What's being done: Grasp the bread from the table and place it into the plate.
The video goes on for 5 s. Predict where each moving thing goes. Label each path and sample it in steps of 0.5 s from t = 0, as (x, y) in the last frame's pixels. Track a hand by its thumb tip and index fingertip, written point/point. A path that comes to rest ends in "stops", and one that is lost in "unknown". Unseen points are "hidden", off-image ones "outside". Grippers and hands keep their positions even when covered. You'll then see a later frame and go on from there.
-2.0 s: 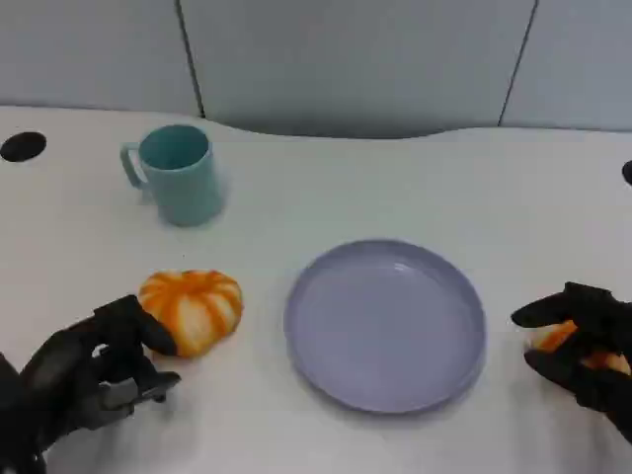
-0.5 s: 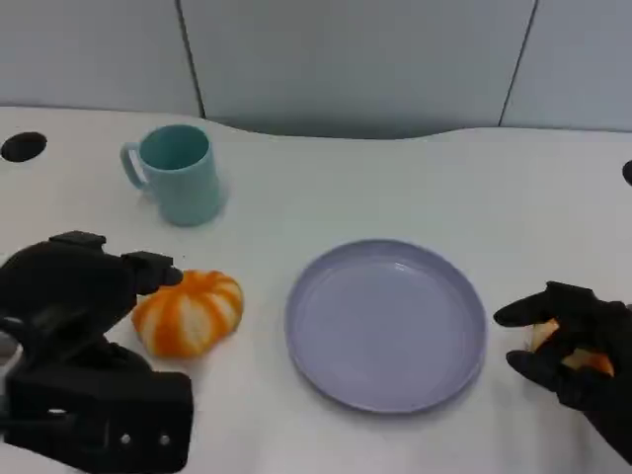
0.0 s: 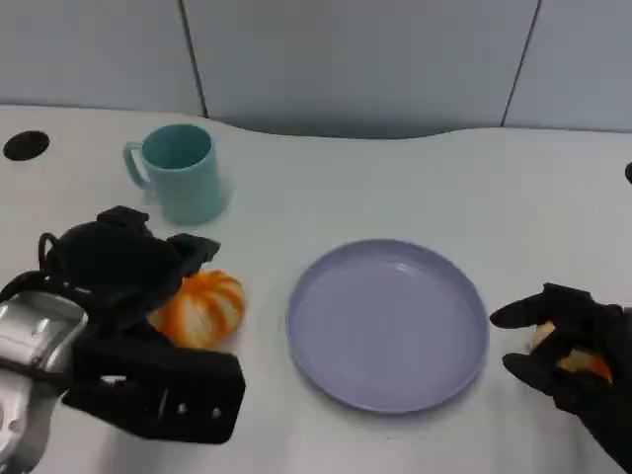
orange striped ring bread: (190, 313) (190, 313) (190, 313) (190, 313) (189, 311) (187, 304) (184, 296) (189, 286) (196, 272) (201, 253) (224, 238)
left robot hand: (172, 351)/(204, 260) (176, 344)/(219, 243) (178, 348)/(214, 258) (180, 353)/(209, 274) (180, 354)/(203, 285) (174, 344)/(196, 278) (167, 333)/(188, 272) (172, 323)/(192, 266) (177, 311)/(198, 255) (179, 296)/(203, 236) (199, 284)/(227, 220)
right robot hand: (505, 360)/(492, 319) (503, 357)/(490, 316) (505, 358)/(492, 316) (507, 358)/(493, 317) (510, 358)/(496, 317) (514, 356)/(501, 314) (519, 355)/(506, 312) stops

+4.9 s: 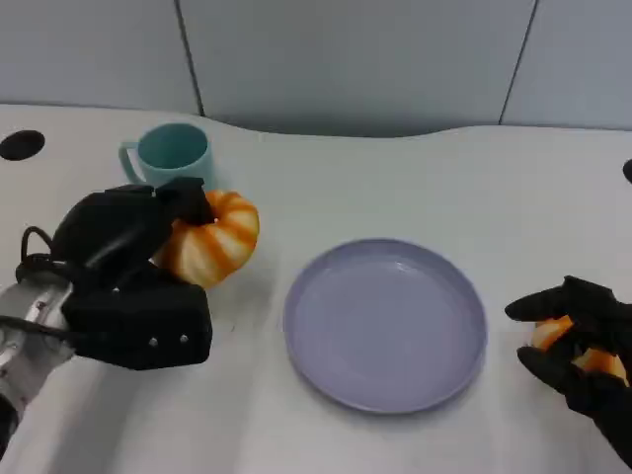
orange striped ring bread: (205, 238) (300, 239) (360, 246) (369, 260) (364, 270) (355, 308) (347, 347) (349, 342) stops
left robot hand: (181, 283)/(207, 220) (271, 288)/(305, 220) (328, 295)/(366, 226) (332, 297)/(376, 240) (328, 302)/(373, 253) (320, 315)/(384, 259) (312, 328)/(394, 266) (312, 297)/(394, 221) (278, 286)/(355, 199) (201, 322)/(232, 255) (167, 371)/(167, 332)

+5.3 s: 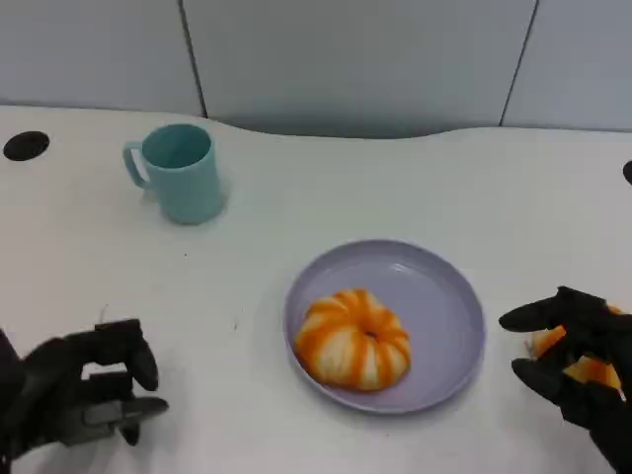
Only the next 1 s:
left robot hand: (165, 405)/(152, 386) (162, 386)/(148, 369) (176, 378)/(160, 363)
right robot hand: (513, 364)/(501, 322) (522, 361)/(509, 320) (528, 351)/(515, 314)

